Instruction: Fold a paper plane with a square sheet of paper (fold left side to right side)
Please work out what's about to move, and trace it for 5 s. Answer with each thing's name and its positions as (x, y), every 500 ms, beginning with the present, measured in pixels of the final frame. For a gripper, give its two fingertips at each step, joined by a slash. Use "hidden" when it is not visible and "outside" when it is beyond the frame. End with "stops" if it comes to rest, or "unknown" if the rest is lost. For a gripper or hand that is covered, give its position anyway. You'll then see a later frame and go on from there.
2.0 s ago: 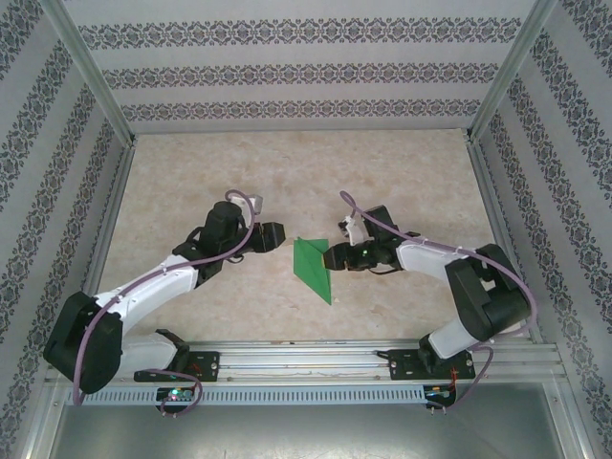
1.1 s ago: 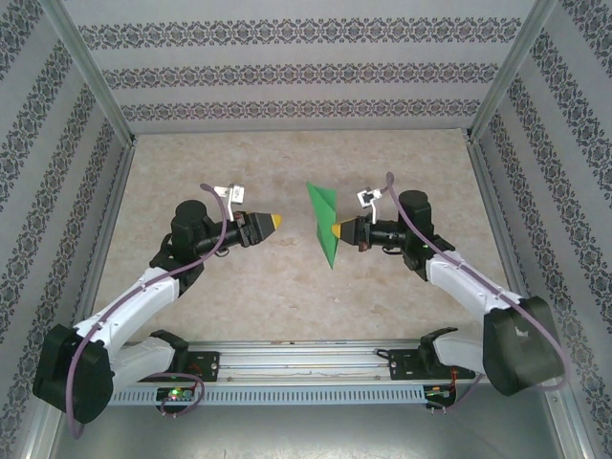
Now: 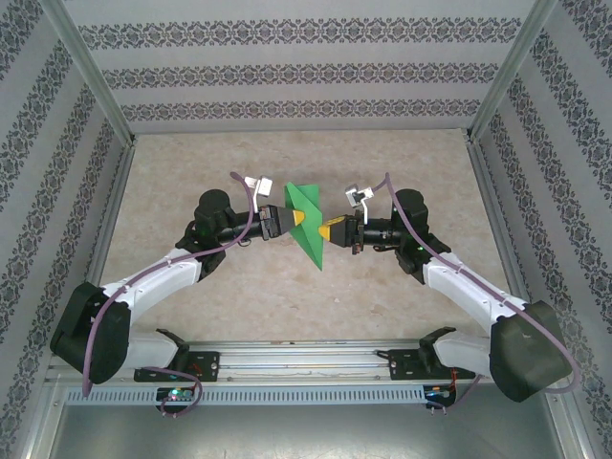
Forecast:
green folded paper: (307, 219) (309, 215) (311, 216) (310, 219) (318, 221) (321, 226) (324, 234) stops
robot's left gripper: (303, 215)/(304, 216) (303, 211)/(304, 211) (306, 212)/(306, 212) (307, 213)/(308, 213) (283, 211)/(290, 214) (213, 211)/(231, 213) (192, 222)/(213, 221) (199, 225)/(220, 225) (228, 228)/(247, 227) (259, 239)/(273, 235) (288, 239)/(301, 235)
robot's right gripper: (319, 230)/(319, 230) (332, 229)/(339, 220) (316, 246)/(325, 241) (318, 230)/(321, 228) (326, 232)/(326, 232) (335, 227)/(335, 227) (325, 232)/(326, 231) (315, 251)/(326, 242) (318, 250)/(347, 237) (361, 247)/(396, 249) (378, 256)/(405, 270)

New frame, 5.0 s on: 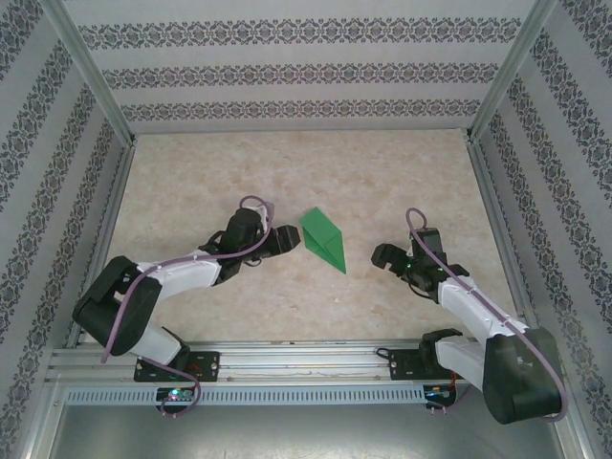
green folded paper: (324, 238) (324, 238) (323, 238) (312, 241) (311, 252) (309, 260) (309, 265) stops
robot's left gripper: (286, 240)/(300, 236) (304, 236)/(318, 232) (312, 232)/(316, 231) (307, 230)/(307, 230) (306, 243)/(307, 243) (304, 251)/(305, 251) (302, 254)/(303, 254) (276, 248)/(288, 251) (301, 269)/(313, 281) (311, 283)/(323, 298) (305, 284)/(316, 298)
robot's right gripper: (378, 256)/(405, 270) (377, 252)/(402, 267) (375, 252)/(399, 266) (360, 247)/(378, 254) (324, 252)/(334, 250) (320, 247)/(324, 245) (320, 241)/(321, 241) (325, 252)/(325, 252) (327, 251)/(327, 252) (326, 249)/(327, 249) (324, 247)/(324, 247)

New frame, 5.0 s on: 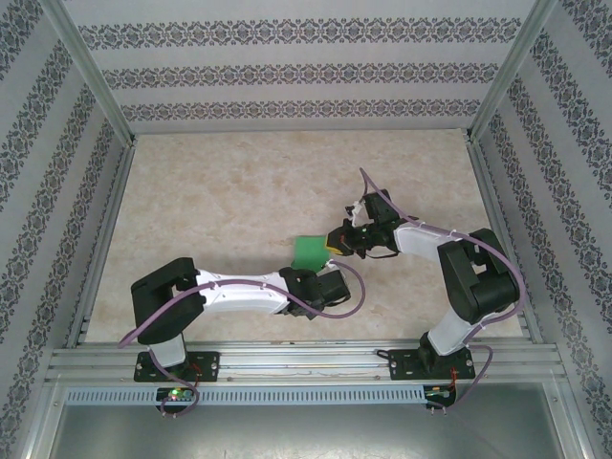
green folded paper: (309, 267) (307, 267) (306, 266) (308, 264) (317, 262) (323, 260) (323, 258) stops
robot's left gripper: (305, 284)/(317, 298) (305, 285)/(311, 291) (301, 289)/(302, 290) (304, 283)/(304, 283) (317, 280)/(317, 280) (320, 278)/(321, 278) (323, 276)/(324, 276) stops
robot's right gripper: (324, 246)/(325, 247) (324, 248)/(325, 249) (324, 248)/(326, 250) (356, 229)/(366, 235) (349, 251)/(360, 256) (341, 256)/(352, 261) (334, 257)/(344, 262) (329, 253)/(338, 257) (326, 248)/(334, 252) (323, 248)/(331, 252) (322, 247)/(329, 251)

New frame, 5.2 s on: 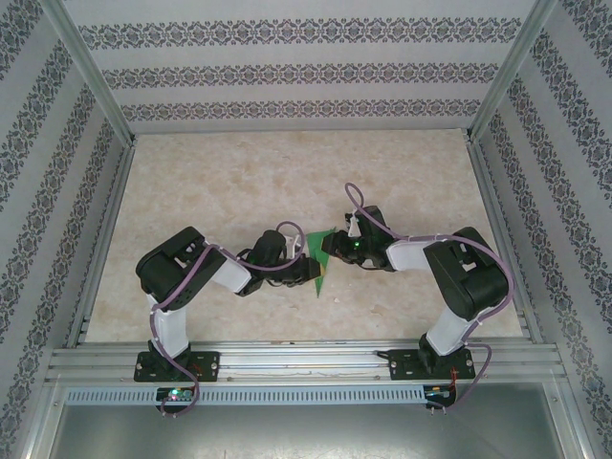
robot's left gripper: (322, 273)/(324, 272) (310, 264)/(316, 261) (314, 259)/(320, 256) (315, 257)/(316, 256) stops

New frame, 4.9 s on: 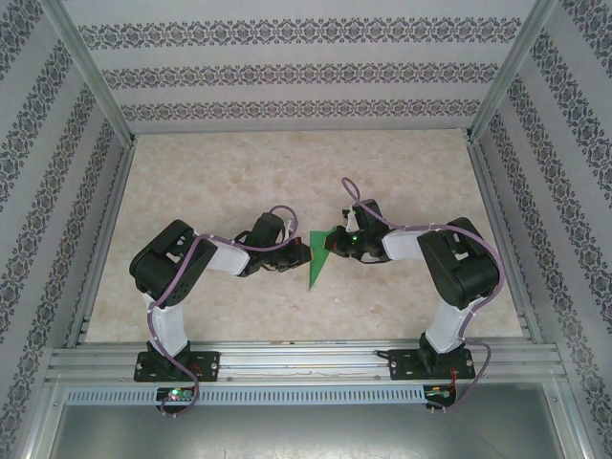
robot's left gripper: (311, 257)/(312, 257) (305, 256)/(309, 255) (312, 248)/(314, 248) (321, 265)/(322, 265) (318, 271)/(319, 271) (315, 275)/(316, 275) stops

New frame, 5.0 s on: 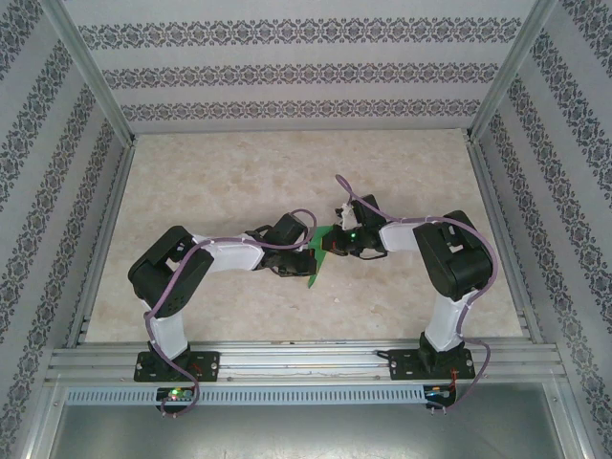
green folded paper: (318, 249) (318, 249) (319, 249) (319, 249) (319, 249) (314, 253) (310, 257) stops
robot's left gripper: (313, 272)/(313, 272) (313, 272)/(313, 272) (313, 272)/(313, 272) (313, 272)/(313, 272) (313, 272)/(313, 272) (307, 277)/(308, 277) (304, 283)/(304, 283) (303, 283)/(304, 283) (307, 280)/(308, 280) (307, 289)/(308, 289) (308, 292)/(308, 292)
robot's right gripper: (322, 247)/(323, 247) (329, 235)/(329, 235) (336, 224)/(336, 224) (342, 216)/(342, 216) (348, 213)/(348, 213) (338, 247)/(338, 248) (313, 253)/(313, 253) stops

